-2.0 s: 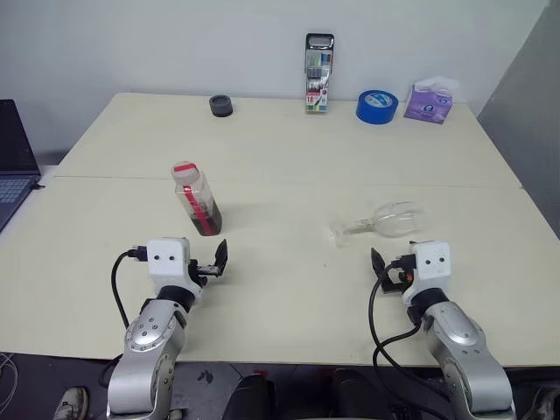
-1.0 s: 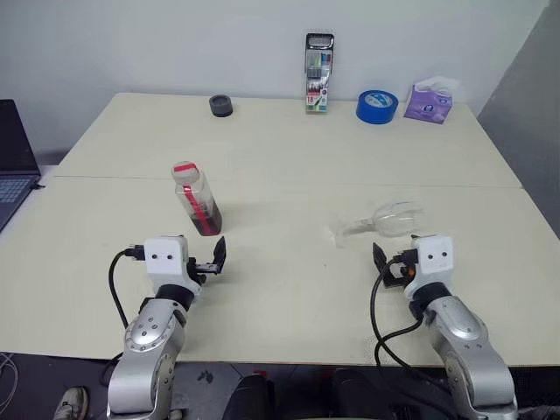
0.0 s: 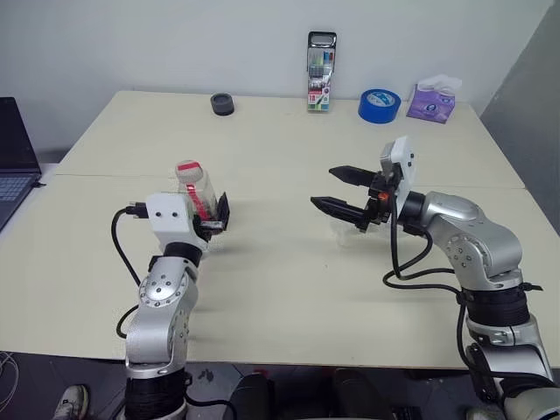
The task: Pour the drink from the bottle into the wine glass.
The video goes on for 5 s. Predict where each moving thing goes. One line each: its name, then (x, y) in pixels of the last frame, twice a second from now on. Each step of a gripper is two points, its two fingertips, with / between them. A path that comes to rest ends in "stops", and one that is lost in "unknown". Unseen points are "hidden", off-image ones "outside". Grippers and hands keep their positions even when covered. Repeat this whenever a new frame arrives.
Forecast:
clear drink bottle with red stripe: (199, 200) (199, 200) (199, 200) (200, 200) (222, 201) (273, 210) (283, 213) (284, 214) (293, 231) (293, 225) (295, 219)
white bottle cap with red stripe: (185, 171) (185, 171) (185, 171) (190, 170) (214, 170) (270, 174) (282, 178) (283, 179) (293, 196) (292, 189) (293, 183)
left gripper: (181, 192)/(225, 192) (178, 186)/(222, 185) (178, 180)/(221, 179) (184, 181)/(212, 179) (207, 180)/(234, 182) (261, 184)/(291, 199) (270, 189)/(300, 206) (273, 187)/(304, 204) (286, 203)/(313, 228) (287, 196)/(313, 222) (288, 192)/(314, 216)
right gripper: (310, 199)/(328, 170) (305, 194)/(325, 165) (305, 195)/(327, 167) (306, 194)/(329, 167) (298, 188)/(322, 162) (272, 181)/(296, 152) (251, 186)/(276, 156) (265, 177)/(278, 160) (288, 208)/(283, 178) (294, 199)/(300, 161) (273, 188)/(295, 156)

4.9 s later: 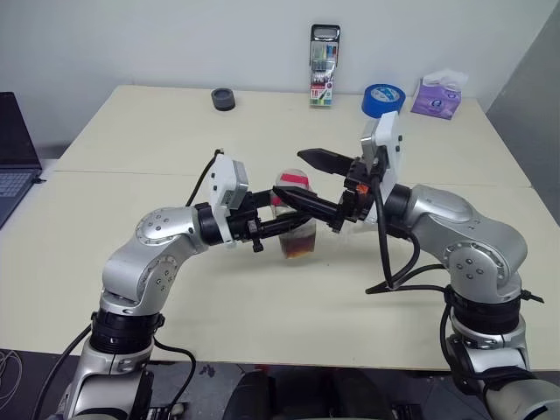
right gripper: (272, 188)/(297, 153) (275, 189)/(286, 167) (282, 200)/(275, 176) (300, 216)/(307, 169) (277, 191)/(290, 161) (277, 188)/(283, 162) (320, 204)/(317, 166) (319, 204)/(318, 167) (295, 193)/(300, 163) (272, 183)/(283, 159) (292, 191)/(295, 158)

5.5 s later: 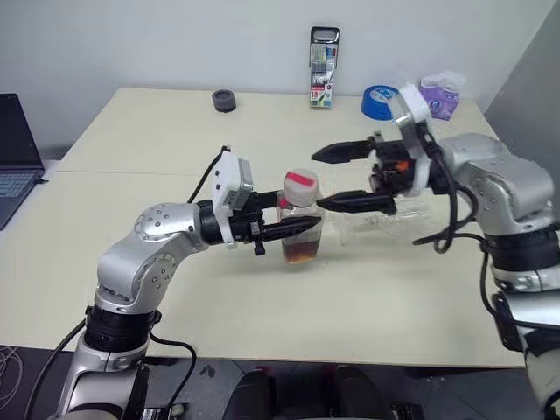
clear drink bottle with red stripe: (301, 220) (302, 216) (302, 215) (302, 215) (301, 215) (301, 215) (305, 218) (307, 220) (303, 215) (280, 190) (234, 163)
white bottle cap with red stripe: (301, 185) (302, 180) (302, 178) (302, 178) (302, 178) (341, 182) (407, 203) (445, 221) stops
left gripper: (295, 192)/(321, 219) (296, 191)/(323, 216) (296, 190)/(323, 215) (296, 190)/(323, 216) (296, 190)/(322, 216) (296, 189)/(322, 214) (298, 192)/(325, 218) (300, 194)/(327, 220) (295, 190)/(323, 215) (271, 167)/(299, 186) (221, 143)/(250, 151)
right gripper: (316, 202)/(312, 157) (283, 191)/(298, 150) (281, 187)/(300, 146) (281, 185)/(297, 152) (279, 183)/(289, 160) (320, 185)/(332, 167) (391, 201)/(409, 193) (433, 217)/(455, 216) (417, 205)/(458, 202) (373, 177)/(403, 156) (331, 177)/(349, 143)

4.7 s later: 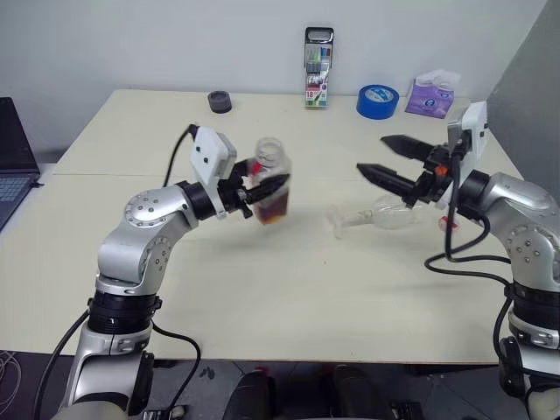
clear drink bottle with red stripe: (271, 180) (215, 160) (185, 171) (181, 182) stops
clear wine glass: (380, 215) (380, 215) (380, 215) (380, 215) (380, 215) (380, 215) (380, 215) (379, 215) (374, 215) (369, 213) (344, 181)
left gripper: (261, 158)/(290, 175) (202, 140)/(230, 144) (168, 150)/(195, 151) (162, 162)/(195, 165) (176, 181)/(217, 190) (210, 210)/(245, 227) (243, 218)/(272, 247) (249, 223)/(275, 256) (248, 220)/(275, 253) (251, 220)/(279, 253) (241, 227)/(272, 257)
right gripper: (356, 165)/(381, 138) (318, 181)/(335, 145) (299, 183)/(317, 144) (297, 184)/(316, 145) (307, 193)/(328, 157) (323, 209)/(346, 179) (345, 230)/(356, 206) (358, 236)/(344, 213) (354, 230)/(345, 203) (347, 220)/(340, 195) (328, 199)/(327, 189)

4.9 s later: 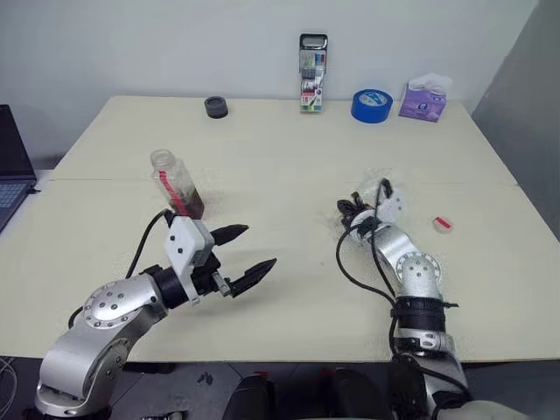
clear drink bottle with red stripe: (180, 184) (180, 184) (180, 184) (180, 184) (180, 184) (180, 184) (180, 184) (180, 184) (180, 184) (180, 184) (185, 173)
clear wine glass: (364, 203) (297, 152) (285, 173) (290, 176) stops
left gripper: (248, 227)/(277, 259) (219, 232)/(255, 254) (208, 238)/(247, 257) (207, 235)/(246, 255) (201, 231)/(241, 249) (175, 222)/(218, 232) (154, 211)/(198, 218) (149, 201)/(192, 207) (158, 185)/(196, 194) (171, 179)/(208, 186) (176, 171)/(204, 177)
right gripper: (344, 217)/(339, 204) (290, 175)/(297, 170) (279, 193)/(293, 188) (273, 197)/(303, 188) (281, 209)/(317, 194) (321, 240)/(339, 206) (317, 240)/(326, 195) (315, 238)/(325, 192) (313, 239)/(324, 192) (312, 236)/(324, 192) (313, 217)/(330, 177)

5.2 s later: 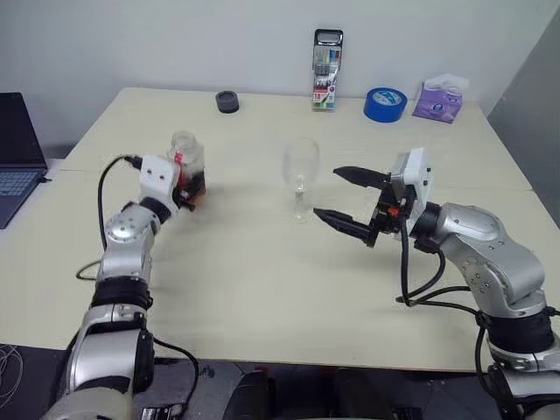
clear drink bottle with red stripe: (187, 169) (232, 117) (246, 119) (243, 120) (247, 115) (246, 112) (245, 109) (245, 105) (244, 102) (247, 101) (250, 95)
left gripper: (178, 168)/(202, 173) (222, 112)/(246, 126) (238, 105)/(256, 131) (240, 101)/(249, 132) (250, 96)/(248, 127) (252, 94)/(246, 125) (251, 90)/(244, 122) (251, 86)/(242, 118) (251, 83)/(241, 115) (251, 83)/(245, 114) (246, 78)/(256, 109)
right gripper: (313, 209)/(333, 171) (316, 183)/(342, 153) (310, 174)/(339, 143) (307, 168)/(337, 136) stops

